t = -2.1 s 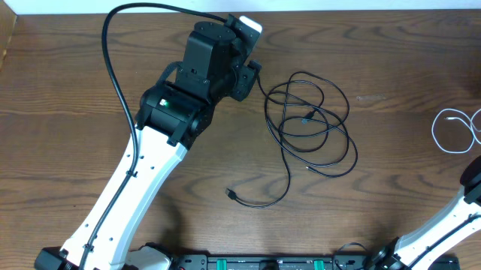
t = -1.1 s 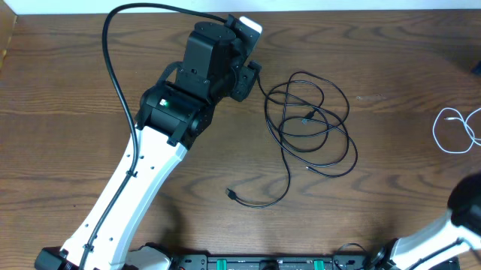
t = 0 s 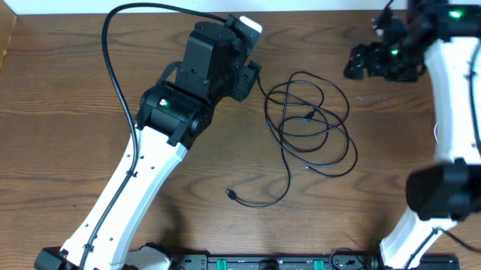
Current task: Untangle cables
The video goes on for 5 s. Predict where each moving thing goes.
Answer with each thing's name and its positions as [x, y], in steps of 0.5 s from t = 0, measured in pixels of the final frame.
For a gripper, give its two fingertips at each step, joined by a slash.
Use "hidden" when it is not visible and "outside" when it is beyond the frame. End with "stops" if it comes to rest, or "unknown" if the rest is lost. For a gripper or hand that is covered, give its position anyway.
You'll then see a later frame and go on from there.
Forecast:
short black cable: [307, 122] [307, 122] [307, 122] [307, 122] [306, 121] [298, 118] [292, 114] [297, 100] [350, 80] [392, 101] [394, 113]
robot's left gripper: [231, 47]/[256, 62] [231, 47]/[256, 62] [231, 47]/[256, 62] [231, 47]/[256, 62] [231, 47]/[256, 62] [231, 47]/[256, 62] [231, 47]/[256, 62] [231, 47]/[256, 62] [231, 47]/[256, 62] [242, 51]/[269, 71] [254, 57]/[278, 80]
robot's right gripper: [346, 74]/[381, 76] [319, 98]/[349, 100] [318, 109]/[345, 109] [321, 123]/[346, 123] [325, 125]/[340, 126] [331, 126]/[331, 126] [308, 118]/[308, 118] [304, 82]/[304, 82] [375, 29]/[375, 29] [461, 27]/[461, 27] [465, 43]/[465, 43]

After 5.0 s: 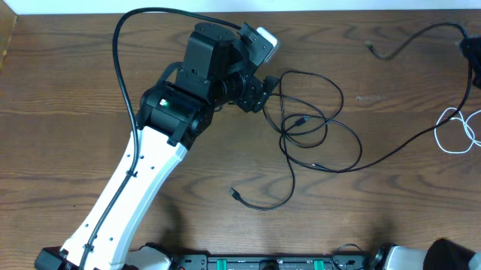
short black cable: [394, 113] [383, 121] [353, 122] [333, 117] [323, 115] [319, 114] stops
robot's left gripper: [254, 57]/[278, 80] [254, 57]/[278, 80] [254, 57]/[278, 81] [254, 57]/[278, 82] [254, 57]/[277, 82] [254, 56]/[276, 82] [224, 45]/[249, 67] [203, 39]/[230, 59] [197, 38]/[225, 57] stops
robot's right gripper: [465, 43]/[465, 43] [449, 51]/[449, 51] [384, 42]/[384, 42] [319, 45]/[319, 45] [308, 71]/[342, 69] [333, 97]/[371, 99] [334, 128]/[367, 130] [338, 145]/[372, 148] [340, 160]/[364, 164] [340, 160]/[361, 163] [338, 158]/[357, 161]

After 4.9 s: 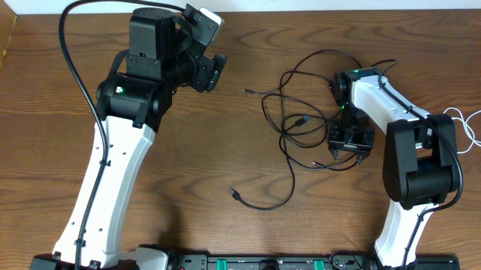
short black cable: [317, 113] [317, 113] [308, 103] [297, 90] [315, 74] [340, 59] [353, 45] [336, 49] [268, 70] [289, 69] [302, 62]
long black cable: [302, 136] [302, 136] [299, 134] [295, 132] [316, 134] [343, 137] [347, 137] [323, 140] [311, 145] [317, 143] [320, 142]
robot's right gripper: [338, 158]/[357, 161] [337, 158]/[355, 162] [339, 162]/[339, 162] [322, 128]/[322, 128] [362, 79]/[362, 79] [391, 23]/[391, 23] outside outside [263, 23]/[263, 23] outside outside

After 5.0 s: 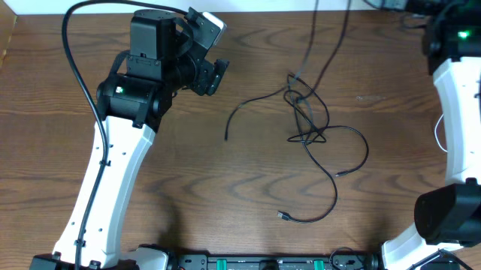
short black cable: [302, 62] [269, 86] [313, 83] hidden hidden [335, 87] [320, 92] [317, 84] [330, 63] [305, 67] [283, 76]
robot's right gripper: outside [301, 22]/[301, 22] [393, 25]/[393, 25] outside outside [396, 0]/[396, 0] [345, 50]/[345, 50] [341, 23]/[341, 23] outside [332, 17]/[332, 17] [291, 47]/[291, 47]

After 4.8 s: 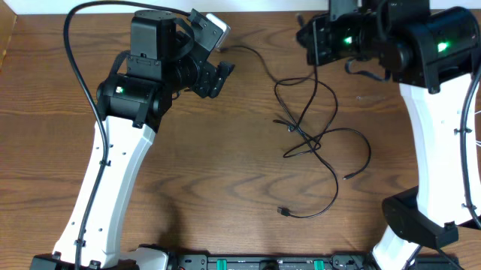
short black cable: [284, 73] [281, 80] [278, 86] [303, 76] [346, 54] [406, 87] [446, 110] [439, 116] stops
robot's right gripper: [298, 39]/[298, 39] [289, 70]/[289, 70] [277, 78]/[277, 78] [358, 15]/[358, 15] outside outside outside outside outside outside [384, 63]/[415, 71]

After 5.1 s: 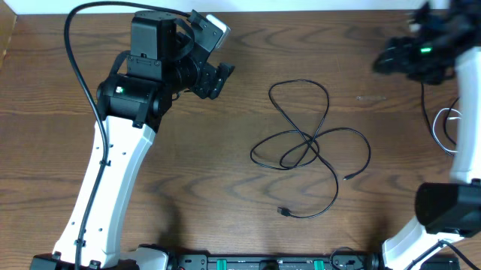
long black cable: [310, 146] [310, 146] [310, 146] [310, 146] [310, 146] [310, 146] [310, 146] [310, 146] [310, 146] [304, 144] [291, 142]
robot's right gripper: [370, 68]/[402, 75] [333, 111]/[364, 114] [316, 148]/[343, 150] [296, 154]/[326, 155] [297, 160]/[323, 162] [299, 164]/[321, 167] [294, 160]/[320, 163] [294, 154]/[327, 155] [295, 154]/[327, 154] [297, 161]/[328, 161] [303, 155]/[303, 155]

